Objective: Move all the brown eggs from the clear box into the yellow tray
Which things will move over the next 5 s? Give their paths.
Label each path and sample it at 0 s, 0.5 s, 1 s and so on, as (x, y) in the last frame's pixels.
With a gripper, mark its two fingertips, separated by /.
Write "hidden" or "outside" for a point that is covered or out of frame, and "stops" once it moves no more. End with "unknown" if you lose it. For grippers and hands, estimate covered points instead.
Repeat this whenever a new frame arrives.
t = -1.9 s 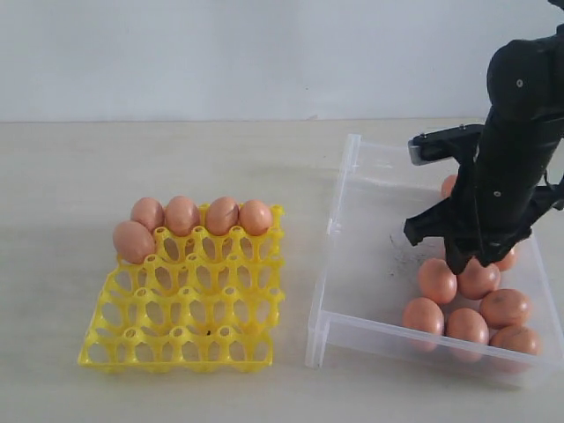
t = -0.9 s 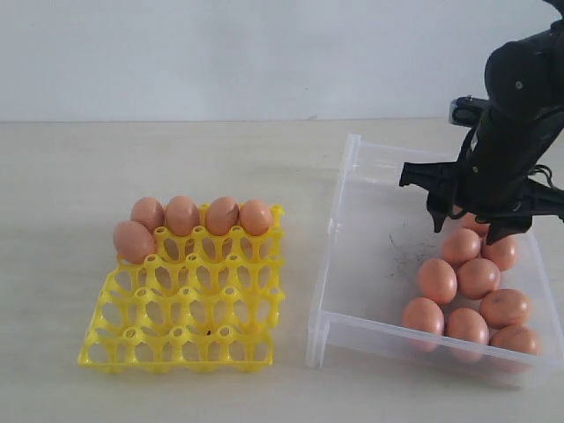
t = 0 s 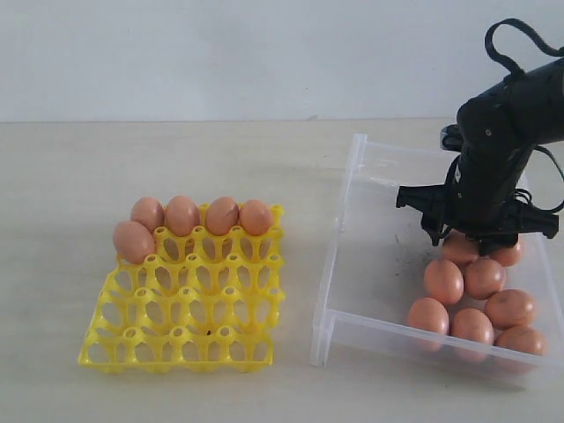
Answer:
brown egg: (461, 248) (424, 223) (438, 166) (405, 163) (332, 155) (247, 173) (162, 193) (167, 202) (171, 211) (177, 228) (179, 233)
robot's right gripper: (445, 240)/(487, 249) (418, 216)/(447, 220) (424, 160)/(453, 161) (389, 162)/(416, 153) (316, 157)/(342, 140) (216, 147)/(245, 131) (146, 188)/(180, 185) (162, 216)/(193, 215) (146, 200)/(179, 201) (166, 220)/(198, 223) (163, 217)/(195, 222)

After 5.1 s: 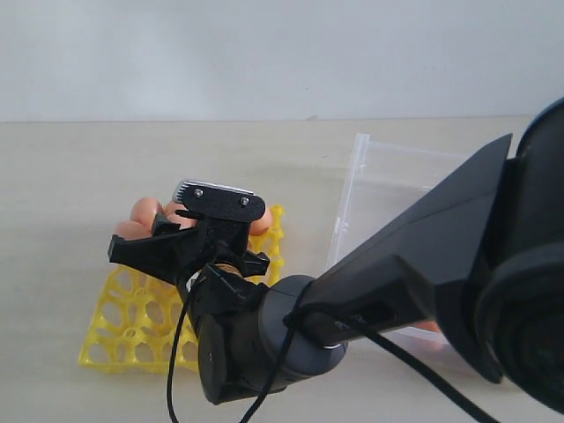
robot's right gripper: (164, 219)/(196, 223) (163, 225)/(195, 229) (165, 223)/(197, 227) (162, 191)/(211, 189) (216, 91)/(218, 91) (248, 120)/(248, 119) (485, 21)/(485, 21) (526, 37)/(526, 37) (439, 137)/(454, 129) (541, 51)/(542, 50) outside

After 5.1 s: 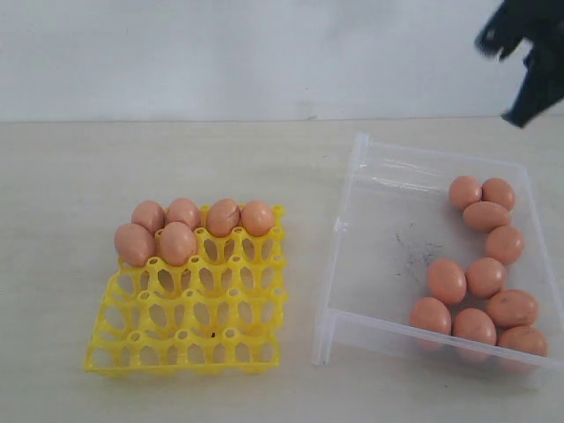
robot's right gripper: (544, 58)/(544, 58) outside (442, 84)/(442, 84) (522, 110)/(522, 110) (512, 138)/(512, 138) (469, 104)/(469, 104) (474, 194)/(474, 193) (496, 204)/(504, 195) (498, 209)/(505, 185) (482, 227)/(488, 197) (482, 235)/(488, 211)

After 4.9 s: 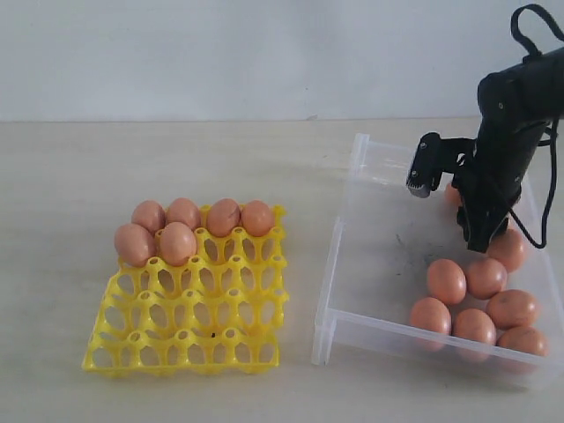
brown egg: hidden (445, 179) (412, 186) (424, 176) hidden (418, 125) (368, 110) (267, 170) (214, 226) (213, 240) (216, 238)
brown egg: (461, 194) (471, 181) (469, 187) (469, 187) (469, 187) (469, 187) (469, 187) hidden hidden hidden hidden
robot's right gripper: (477, 238)/(483, 212) (449, 181)/(470, 166) (390, 174)/(410, 164) (389, 166)/(409, 156) (408, 169)/(428, 152) (411, 127)/(437, 121) (358, 91)/(378, 88) (257, 170)/(274, 160) (193, 232)/(205, 213) (200, 243)/(212, 222) (209, 243)/(222, 222)

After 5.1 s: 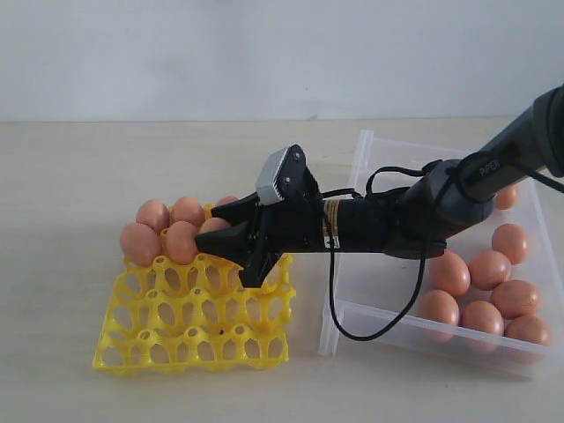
brown egg: hidden hidden (469, 187) (469, 187) (469, 187) (469, 187) (469, 187) (469, 187) (467, 186) (457, 183) (449, 179)
robot's right gripper: (205, 240)/(218, 218) (218, 186)/(238, 158) (368, 137)/(396, 124) (446, 149)/(481, 153) (440, 145)/(472, 140) (445, 140)/(479, 129) (436, 159)/(470, 161) (467, 165)/(503, 168) (452, 174)/(484, 177) (441, 178)/(468, 180) (432, 173)/(458, 169)

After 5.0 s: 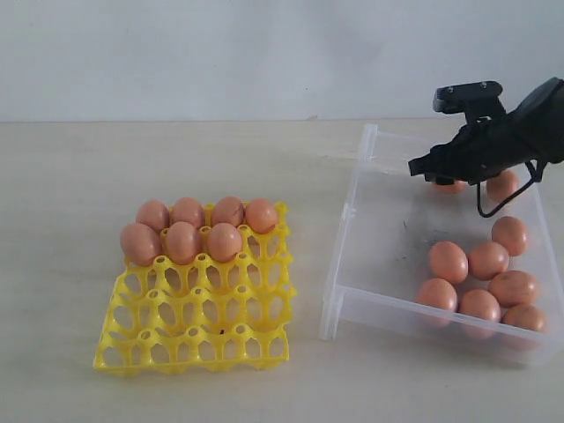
brown egg: (449, 179) (439, 151) (408, 105) (366, 78) (294, 148) (256, 194) (251, 210) (253, 217) (254, 221) (255, 224) (256, 227)
robot's right gripper: (432, 173)/(458, 169) (426, 159)/(453, 150) (404, 114)/(432, 104) (352, 81)/(378, 75) (274, 148)/(294, 134) (243, 199)/(262, 186) (254, 225)/(273, 210) (242, 222)/(262, 208) (243, 211)/(265, 204) (248, 236)/(270, 219) (245, 231)/(265, 212)

